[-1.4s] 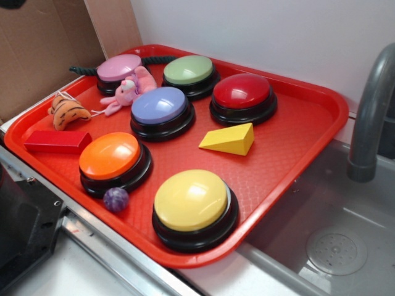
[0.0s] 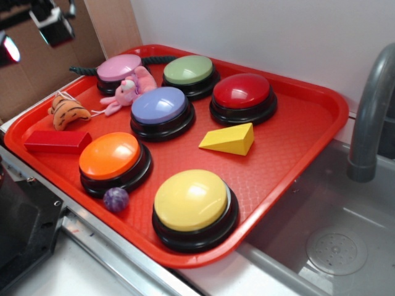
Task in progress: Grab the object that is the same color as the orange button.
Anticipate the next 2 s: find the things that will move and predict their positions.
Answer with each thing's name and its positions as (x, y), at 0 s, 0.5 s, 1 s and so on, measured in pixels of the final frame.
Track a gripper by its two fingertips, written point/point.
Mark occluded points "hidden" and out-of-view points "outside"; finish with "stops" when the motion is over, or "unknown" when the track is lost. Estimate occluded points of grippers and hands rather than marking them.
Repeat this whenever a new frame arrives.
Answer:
orange striped plush toy: (68, 112) (68, 112) (68, 112) (68, 106) (81, 66)
robot's right gripper: (21, 59)/(64, 41) (33, 95)/(73, 77) (54, 115)/(87, 99) (61, 115)/(86, 103) (85, 69)/(113, 64)

